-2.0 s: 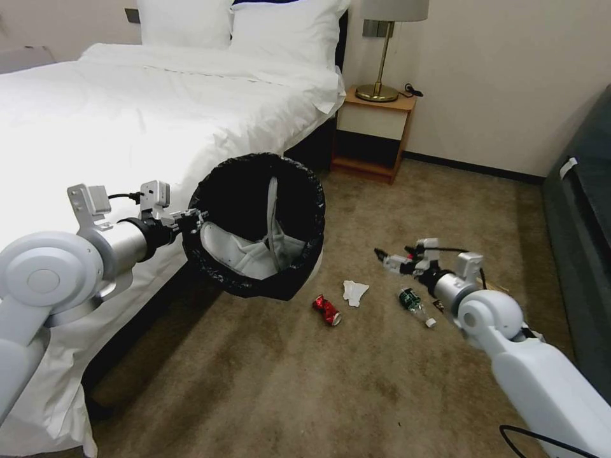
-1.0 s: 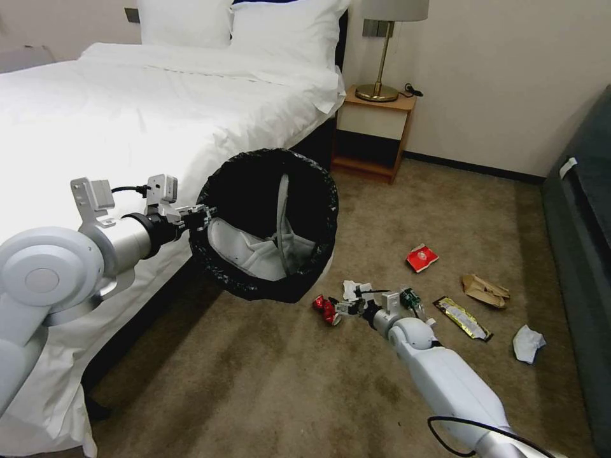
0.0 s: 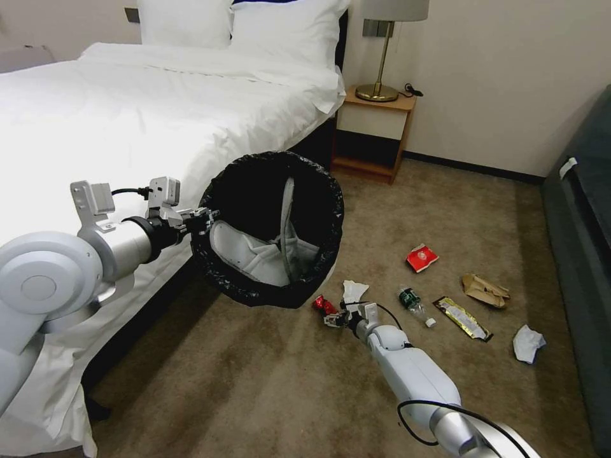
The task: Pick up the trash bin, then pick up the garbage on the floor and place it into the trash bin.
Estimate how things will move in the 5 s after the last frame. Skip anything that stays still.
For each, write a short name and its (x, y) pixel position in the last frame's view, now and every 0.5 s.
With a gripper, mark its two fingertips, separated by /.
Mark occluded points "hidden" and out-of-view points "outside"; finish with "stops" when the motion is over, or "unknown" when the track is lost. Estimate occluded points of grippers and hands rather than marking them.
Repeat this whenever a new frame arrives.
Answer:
trash bin with black liner: (268, 229) (269, 229) (270, 229) (270, 229) (271, 230) (271, 229) (270, 231) (270, 237) stops
robot's right gripper: (346, 306)/(322, 313) (336, 313)/(326, 316) (337, 316)/(337, 316) (339, 314)/(339, 314) (341, 304)/(339, 304) (342, 313)/(326, 314) (345, 316)/(319, 318) (335, 324)/(309, 326) (334, 323)/(312, 324) (331, 322)/(317, 323) (333, 321)/(318, 322)

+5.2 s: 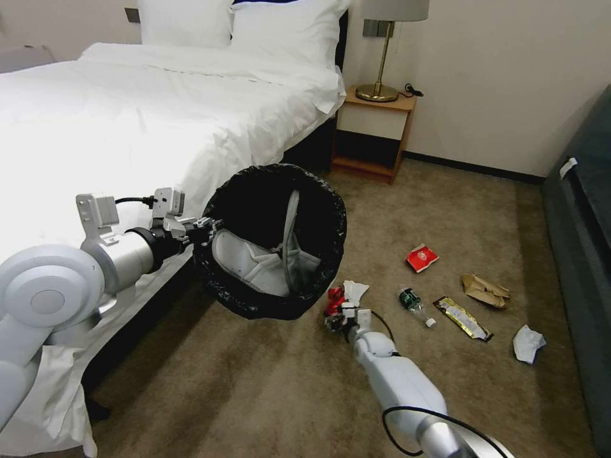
trash bin with black liner: (271, 241) (267, 245) (261, 249) (274, 253) (308, 260) (322, 258) (326, 255) (323, 251) (306, 253) (284, 260) (270, 280)
crushed red can: (334, 304) (364, 275) (394, 226) (404, 171) (351, 178) (306, 242) (310, 275) (322, 278) (308, 280) (288, 287) (275, 307)
robot's left gripper: (227, 219)/(228, 219) (225, 224)/(225, 224) (217, 230)/(217, 230) (233, 234)/(233, 234) (270, 234)/(271, 234) (283, 231)/(284, 231) (285, 229)/(286, 229) (281, 228)/(281, 228) (262, 232)/(263, 232) (241, 237)/(241, 237) (225, 257)/(226, 257)
robot's right gripper: (344, 311)/(329, 312) (368, 282)/(351, 282) (403, 234)/(384, 234) (399, 179)/(377, 181) (353, 207)/(332, 213) (342, 230)/(311, 242) (343, 231)/(306, 246) (347, 172)/(307, 187) (365, 120)/(322, 128) (413, 141)/(369, 146) (451, 205)/(406, 210)

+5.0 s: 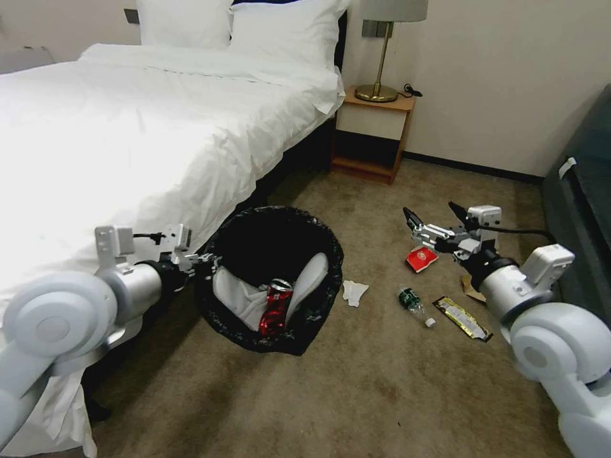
trash bin with black liner: (270, 280) (257, 287) (258, 289) (259, 291) (259, 292) (258, 292) (257, 292) (254, 290) (250, 287) (244, 275) (236, 255)
crushed red can: (275, 307) (265, 314) (265, 315) (265, 315) (264, 316) (264, 315) (264, 315) (261, 313) (258, 310) (253, 298) (247, 280)
clear plastic bottle with green label: (415, 305) (415, 305) (417, 312) (419, 319) (411, 323) (390, 321) (368, 320) (367, 335) (371, 354) (373, 368) (374, 376)
yellow and silver snack wrapper: (463, 319) (463, 319) (466, 326) (468, 333) (460, 334) (437, 329) (414, 323) (415, 337) (421, 356) (425, 369) (428, 377)
robot's left gripper: (225, 257)/(226, 257) (212, 265)/(212, 265) (213, 264)/(214, 264) (212, 265)/(213, 265) (213, 268)/(213, 268) (212, 269)/(213, 269) (212, 266)/(212, 266) (208, 266)/(208, 266) (204, 262)/(205, 262) (199, 254)/(200, 254) (189, 231)/(189, 231)
robot's right gripper: (451, 205)/(406, 210) (471, 236)/(426, 237) (479, 237)/(433, 237) (479, 238)/(433, 238) (478, 239)/(432, 239) (471, 242)/(426, 242) (463, 246)/(419, 247) (455, 247)/(411, 248) (452, 250)/(408, 251) (449, 253)/(406, 254) (432, 275)/(396, 282)

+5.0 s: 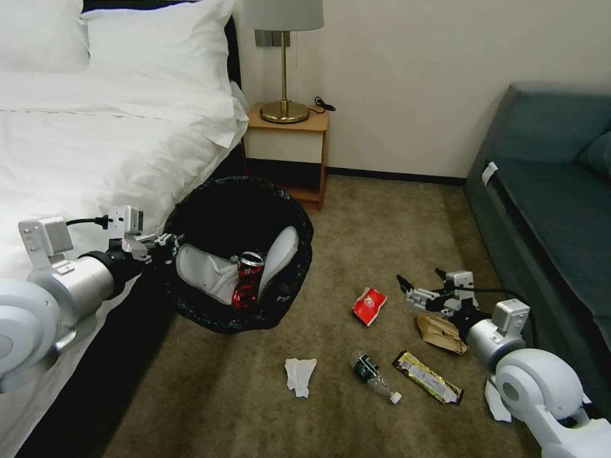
trash bin with black liner: (236, 255) (241, 242) (247, 243) (246, 247) (248, 247) (248, 246) (248, 245) (254, 252) (262, 261) (278, 258) (288, 250)
crushed red can: (247, 280) (251, 270) (258, 271) (257, 276) (259, 276) (259, 274) (260, 273) (265, 279) (272, 288) (284, 284) (294, 279)
clear plastic bottle with green label: (374, 376) (374, 376) (374, 376) (374, 376) (377, 380) (381, 365) (386, 349) (378, 263) (366, 158) (314, 145) (284, 215)
robot's left gripper: (189, 231)/(189, 231) (195, 221)/(195, 221) (203, 222)/(203, 222) (203, 227)/(204, 226) (205, 226)/(206, 226) (206, 226)/(206, 226) (205, 224)/(206, 224) (206, 233)/(207, 233) (214, 242)/(214, 242) (236, 237)/(237, 237) (247, 229)/(248, 229)
robot's right gripper: (432, 275)/(396, 282) (403, 312)/(377, 325) (379, 331)/(358, 346) (363, 355)/(341, 367) (371, 359)/(348, 370) (368, 361)/(354, 367) (372, 349)/(362, 352) (387, 241)/(379, 242) (372, 102)/(362, 102) (294, 102)/(284, 104) (263, 176)/(253, 182)

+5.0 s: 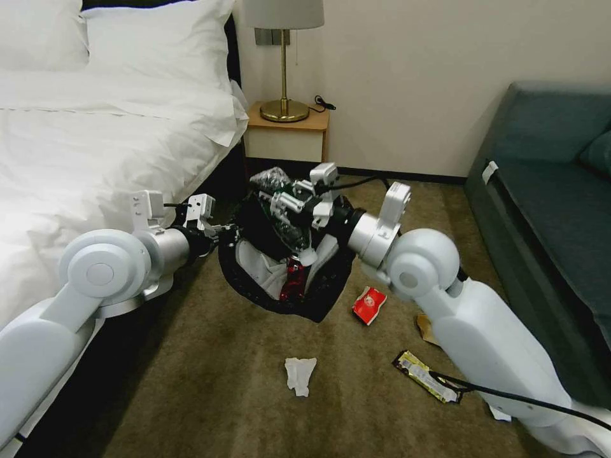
trash bin with black liner: (288, 250) (290, 249) (290, 249) (277, 244) (264, 240) (262, 243) (264, 247) stops
crushed red can: (294, 279) (297, 277) (299, 273) (287, 270) (274, 267) (273, 269) (275, 273) stops
clear plastic bottle with green label: (284, 215) (294, 243) (305, 281) (293, 279) (279, 277) (277, 281) (279, 284) (278, 284) (280, 285) stops
yellow and silver snack wrapper: (428, 377) (428, 377) (428, 377) (428, 377) (428, 377) (428, 377) (428, 377) (427, 377) (425, 376) (422, 368) (422, 342)
robot's left gripper: (247, 229)/(248, 229) (249, 228)/(249, 228) (248, 226)/(249, 226) (233, 226)/(234, 226) (221, 226)/(221, 226) (219, 225)/(220, 225) (220, 228)/(221, 228) stops
robot's right gripper: (263, 176)/(253, 182) (272, 171)/(242, 189) (295, 139)/(257, 154) (367, 93)/(326, 96) (423, 204)/(391, 212) (428, 290)/(403, 300) (438, 338)/(414, 349) (440, 356)/(416, 367) (432, 370)/(410, 380) (426, 371)/(412, 375) (423, 343)/(422, 344)

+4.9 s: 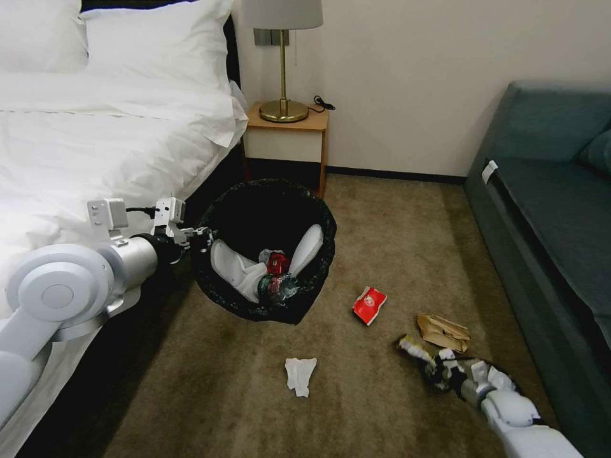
trash bin with black liner: (264, 250) (268, 257) (275, 264) (280, 269) (283, 268) (284, 263) (282, 259) (279, 256) (273, 252) (273, 247) (275, 245)
crushed red can: (275, 275) (279, 281) (285, 288) (288, 292) (292, 291) (293, 287) (290, 284) (288, 281) (282, 277) (283, 272) (284, 270)
clear plastic bottle with green label: (279, 288) (283, 294) (289, 301) (292, 305) (296, 303) (298, 299) (296, 296) (294, 293) (286, 289) (287, 285) (288, 283)
yellow and silver snack wrapper: (423, 361) (417, 269) (374, 190) (315, 156) (279, 178) (271, 196) (279, 227) (286, 258) (280, 259) (280, 253) (282, 252)
robot's left gripper: (221, 230)/(222, 230) (226, 236)/(227, 236) (231, 242)/(232, 242) (238, 245)/(239, 245) (242, 246)/(242, 246) (244, 242)/(244, 242) (241, 237)/(241, 237) (238, 235)/(239, 235) (230, 233)/(230, 233) (231, 227)/(231, 227) (232, 226)/(233, 226)
robot's right gripper: (424, 356)/(420, 357) (414, 264)/(414, 264) (382, 171)/(382, 171) (311, 156)/(311, 156) (276, 189)/(274, 190) (275, 181)/(254, 195) (289, 166)/(252, 191) (343, 107)/(301, 122) (432, 168)/(393, 172) (464, 261)/(425, 259) (509, 328)/(466, 320)

